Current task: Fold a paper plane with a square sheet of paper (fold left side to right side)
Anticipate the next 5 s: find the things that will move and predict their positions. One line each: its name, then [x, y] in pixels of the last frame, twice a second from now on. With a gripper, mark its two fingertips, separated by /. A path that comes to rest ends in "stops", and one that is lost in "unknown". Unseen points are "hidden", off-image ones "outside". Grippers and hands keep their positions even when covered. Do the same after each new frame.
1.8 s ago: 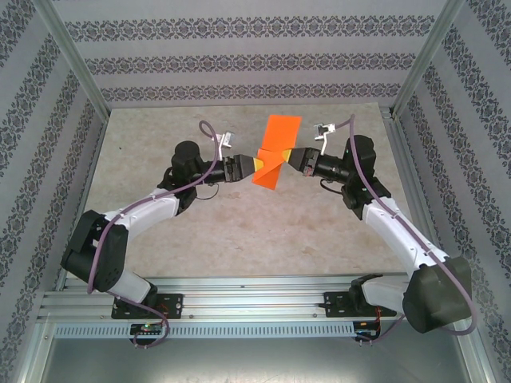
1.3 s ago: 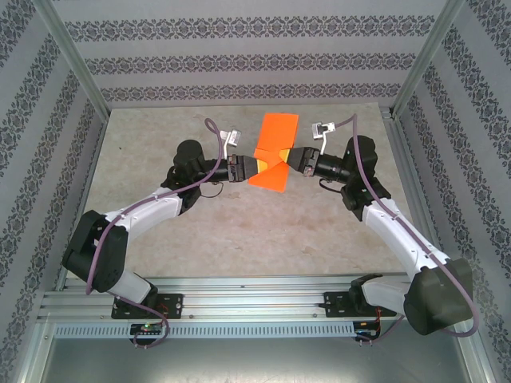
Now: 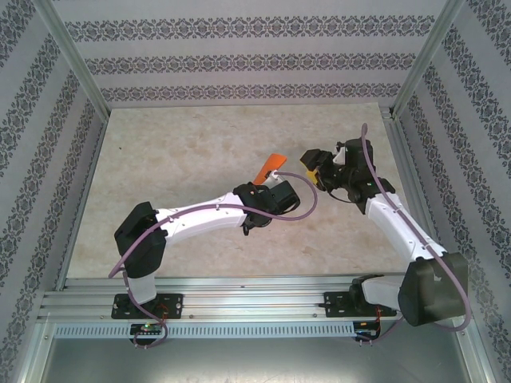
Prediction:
orange paper sheet: [263, 179] [263, 179] [266, 180] [275, 182] [274, 192] [265, 202] [265, 203] [257, 220] [255, 219] stops
robot's left gripper: [251, 193]/[251, 194] [251, 192]/[252, 192] [251, 189]/[258, 197] [217, 166]/[242, 177] [241, 165]/[253, 173] [259, 174]/[263, 179] [261, 176]/[261, 176] [248, 197]/[249, 197] [243, 195]/[244, 195] stops
robot's right gripper: [299, 160]/[305, 172] [275, 164]/[283, 178] [280, 173]/[280, 173] [298, 170]/[298, 170] [284, 179]/[284, 179] [272, 187]/[272, 187] [277, 184]/[282, 180] [281, 199]/[295, 193] [243, 247]/[258, 229] [239, 251]/[251, 231] [248, 244]/[250, 239]

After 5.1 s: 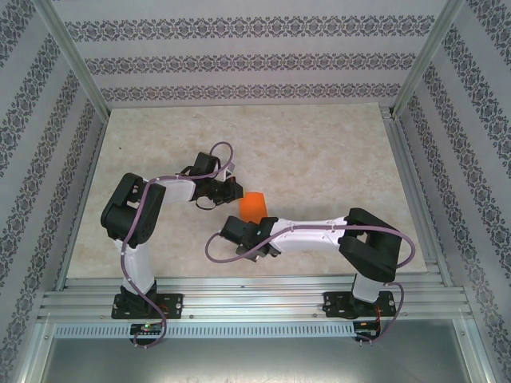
robot's left gripper: [244, 196]/[245, 196] [237, 197]/[246, 193] [228, 188]/[237, 186] [245, 199]/[251, 198] stops
robot's right gripper: [249, 242]/[249, 241] [250, 237]/[250, 237] [248, 237]/[248, 237] [252, 235]/[252, 235] [257, 230]/[257, 230] [259, 227]/[259, 227] stops

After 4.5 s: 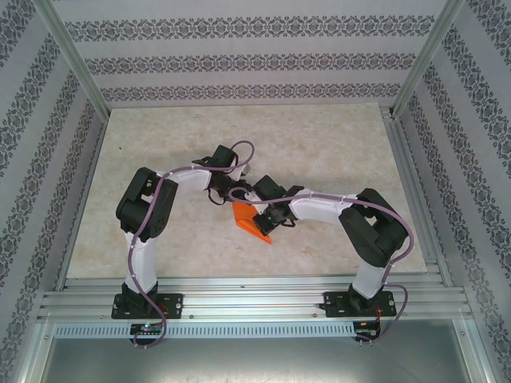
robot's left gripper: [247, 200]/[252, 200] [247, 200]/[253, 200] [236, 193]/[247, 192] [229, 197]/[233, 195] [242, 211]/[247, 209] [246, 219]/[248, 218] [242, 222]/[245, 221] [240, 226]/[243, 225] stops
robot's right gripper: [260, 226]/[260, 226] [261, 226]/[261, 226] [259, 225]/[259, 225] [259, 225]/[259, 225] [259, 225]/[259, 225] [259, 225]/[259, 225] [259, 225]/[259, 225] [256, 227]/[259, 225] [255, 223]/[262, 221] [251, 233]/[257, 234] [253, 236]/[258, 237]

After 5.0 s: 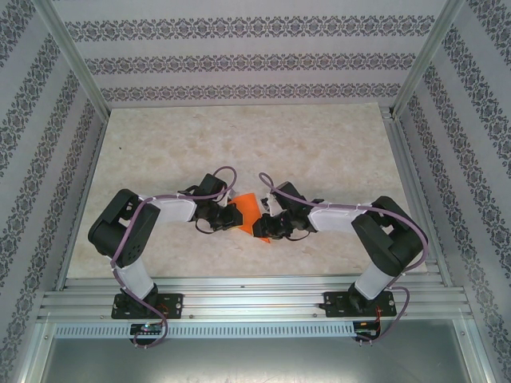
robot's left gripper: [241, 226]/[243, 225] [241, 226]/[243, 225] [239, 223]/[243, 222] [255, 223]/[257, 223] [255, 228]/[256, 227] [253, 231]/[253, 231] [236, 228]/[237, 228] [223, 219]/[224, 219] [241, 231]/[241, 231] stops

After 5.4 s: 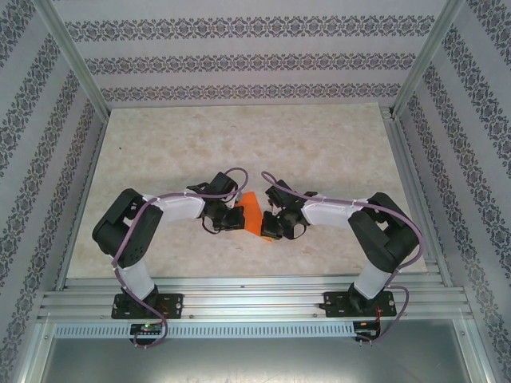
robot's left gripper: [242, 228]/[242, 228] [242, 228]/[242, 228] [242, 228]/[242, 228] [242, 228]/[242, 228] [239, 200]/[249, 199] [202, 200]/[225, 192] [204, 212]/[225, 202] [220, 215]/[237, 205] [230, 211]/[243, 204] [237, 209]/[243, 206] [238, 207]/[241, 206]
robot's right gripper: [264, 237]/[264, 237] [272, 235]/[272, 235] [265, 242]/[265, 242] [276, 242]/[277, 242] [280, 210]/[290, 210] [274, 210]/[289, 209] [262, 215]/[279, 213] [259, 218]/[275, 216] [261, 218]/[273, 216] [261, 218]/[273, 217] [259, 209]/[273, 206]

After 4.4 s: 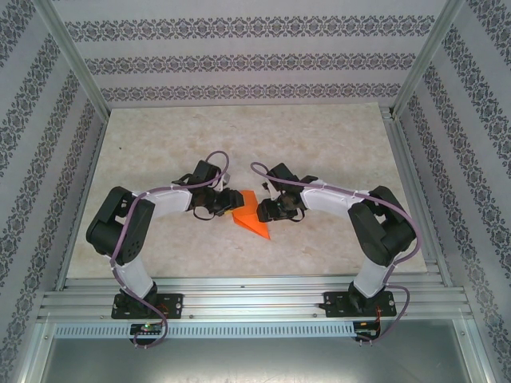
robot's left gripper: [236, 210]/[244, 205] [238, 207]/[241, 206] [240, 208]/[241, 207] [239, 208]/[242, 207] [239, 205]/[242, 204] [231, 201]/[240, 197] [217, 205]/[230, 198] [229, 216]/[240, 210] [236, 215]/[247, 209] [243, 214]/[250, 210] [245, 213]/[252, 209]
robot's right gripper: [261, 218]/[273, 217] [261, 209]/[275, 206] [248, 230]/[263, 222] [249, 232]/[261, 223] [253, 230]/[262, 223] [256, 228]/[260, 225] [254, 227]/[258, 225] [254, 225]/[257, 224] [253, 225]/[257, 224] [253, 225]/[257, 224] [258, 225]/[264, 223]

